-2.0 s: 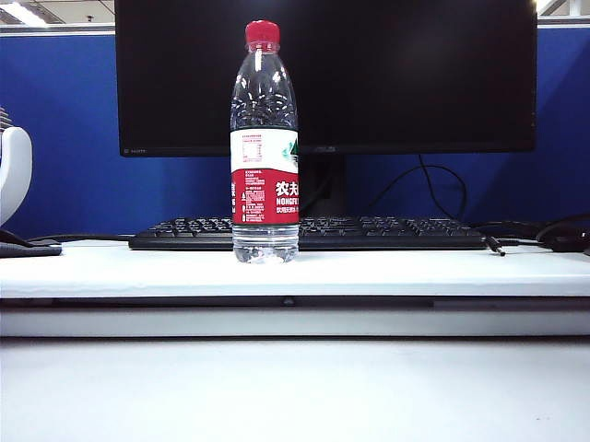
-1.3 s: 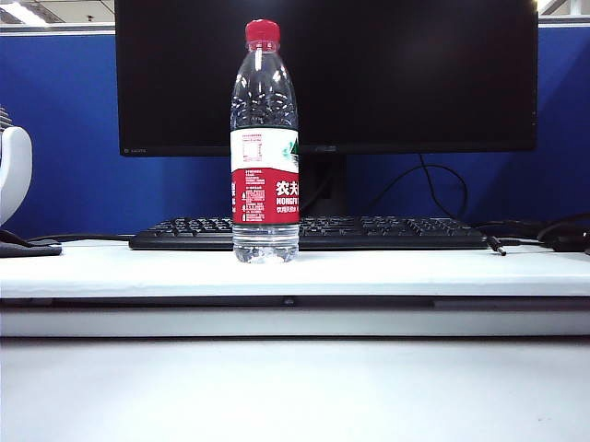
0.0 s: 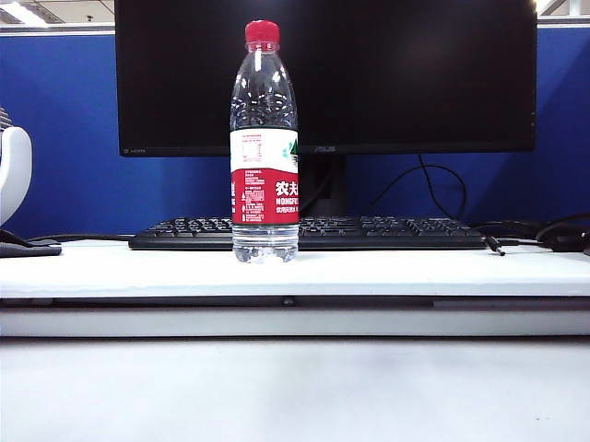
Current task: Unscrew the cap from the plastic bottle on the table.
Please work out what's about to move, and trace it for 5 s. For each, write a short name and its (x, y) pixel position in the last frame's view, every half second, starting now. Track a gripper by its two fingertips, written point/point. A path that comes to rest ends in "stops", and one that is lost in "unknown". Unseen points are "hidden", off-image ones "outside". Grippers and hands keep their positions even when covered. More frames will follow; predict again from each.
clear plastic water bottle: (265, 147) (265, 147) (264, 147) (262, 147) (271, 148) (276, 148) (277, 148) (301, 145) (343, 140) (331, 141) (342, 138)
red bottle cap: (263, 33) (263, 33) (263, 33) (260, 35) (268, 37) (273, 38) (276, 38) (301, 30) (343, 17) (325, 16) (336, 6)
robot's left gripper: outside (210, 136)/(257, 125) (229, 174)/(315, 160) (212, 168)/(291, 150) (245, 184)/(321, 167) (249, 205)/(324, 191) (262, 194)/(312, 183) (283, 186)/(313, 185) (347, 187)/(369, 180) (348, 190)/(362, 181) (348, 191)/(363, 183)

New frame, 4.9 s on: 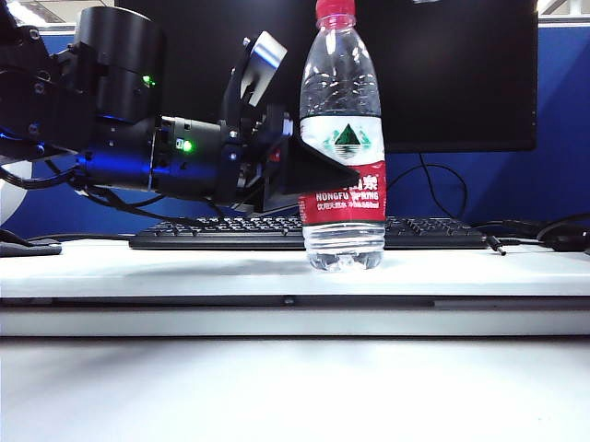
robot's right gripper: outside outside outside/(360, 13) outside/(351, 10) outside/(358, 9) outside outside/(349, 4) outside/(342, 5) outside/(347, 5) outside/(338, 10) outside/(337, 4)

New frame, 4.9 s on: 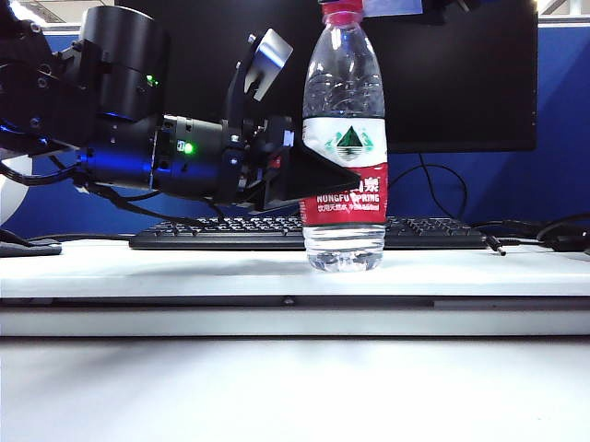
robot's right gripper: outside/(337, 6) outside/(344, 3) outside/(340, 3) outside/(340, 4) outside/(340, 10) outside/(359, 18) outside outside outside outside outside

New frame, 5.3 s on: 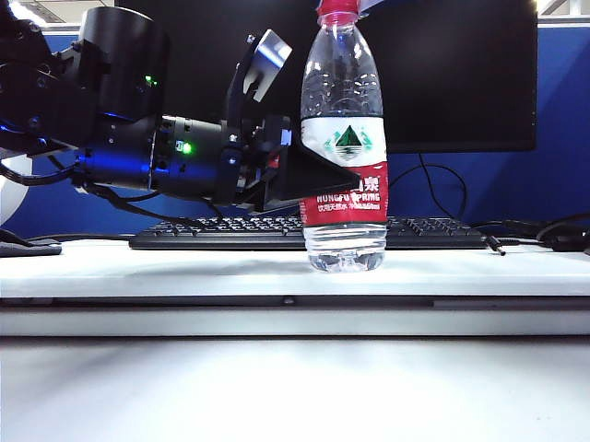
robot's right gripper: outside/(352, 2) outside/(355, 6) (317, 2)/(349, 9) outside/(345, 4) (322, 4)/(347, 16) outside/(354, 9) (352, 5)/(366, 21) outside outside outside outside/(352, 14)

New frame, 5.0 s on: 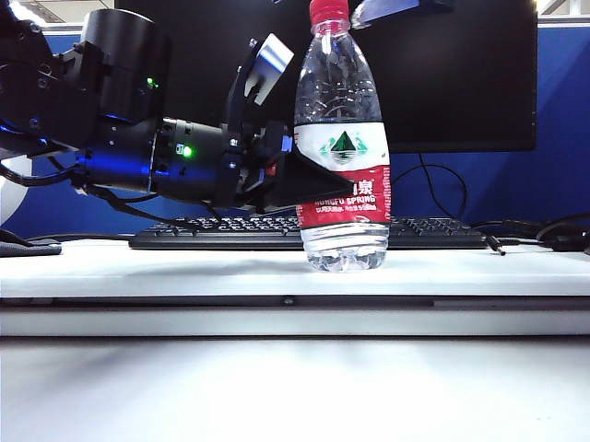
clear plastic water bottle: (339, 141) (339, 141) (339, 141) (341, 141) (345, 141) (348, 140) (350, 140) (355, 138) (352, 137) stops
red bottle cap: (329, 11) (329, 11) (328, 13) (331, 12) (339, 11) (346, 8) (351, 6) (365, 4) (360, 4) stops
robot's right gripper: outside/(351, 14) outside/(344, 11) outside/(339, 8) outside/(347, 11) outside/(356, 15) outside/(362, 12) outside/(363, 10) outside/(385, 6) outside/(367, 9) stops

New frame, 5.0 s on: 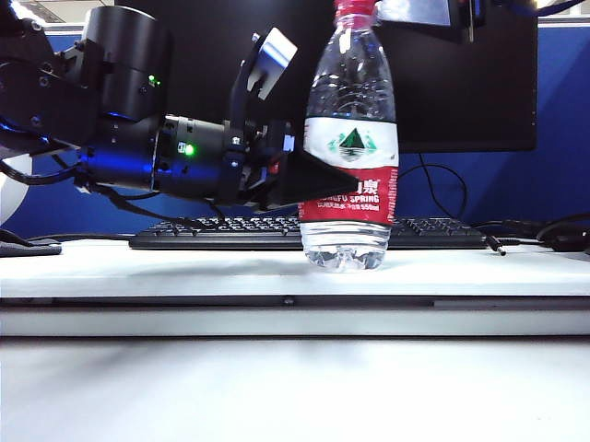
red bottle cap: (356, 5) (348, 6) (348, 6) (348, 6) (348, 6) (348, 7) (344, 8) (340, 10) (335, 10) (341, 7) (342, 6)
robot's right gripper: outside/(368, 7) outside/(373, 13) outside outside outside/(370, 6) (317, 1)/(359, 11) outside/(350, 6) outside/(354, 7) outside/(339, 10) outside/(351, 8) outside/(350, 5)

